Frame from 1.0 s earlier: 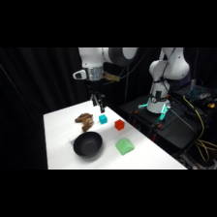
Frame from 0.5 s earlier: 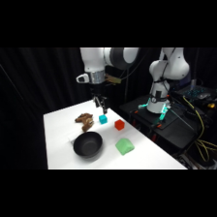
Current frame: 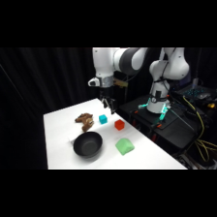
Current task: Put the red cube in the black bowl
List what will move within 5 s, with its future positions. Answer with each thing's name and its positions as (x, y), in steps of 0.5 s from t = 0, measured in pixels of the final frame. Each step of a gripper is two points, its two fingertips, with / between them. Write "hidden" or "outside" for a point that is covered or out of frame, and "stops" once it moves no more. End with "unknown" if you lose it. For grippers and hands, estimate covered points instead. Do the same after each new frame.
red cube: (119, 125) (119, 125) (119, 125) (119, 125) (119, 125) (118, 124) (115, 122) (109, 117) (99, 117) (89, 122) (87, 131)
gripper: (106, 108)/(113, 114) (113, 110)/(120, 116) (114, 115)/(121, 120) (116, 119)/(122, 124) (118, 121)/(123, 127) (118, 123)/(121, 127) (116, 122)/(120, 125) (109, 115)/(113, 119) (99, 114)/(102, 119) (90, 120)/(94, 125) (88, 129)/(91, 135)

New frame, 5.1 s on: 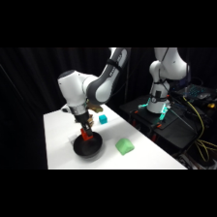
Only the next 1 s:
red cube: (87, 134) (89, 143) (91, 147)
gripper: (88, 131)/(91, 137) (87, 131)/(92, 140) (86, 122)/(91, 131)

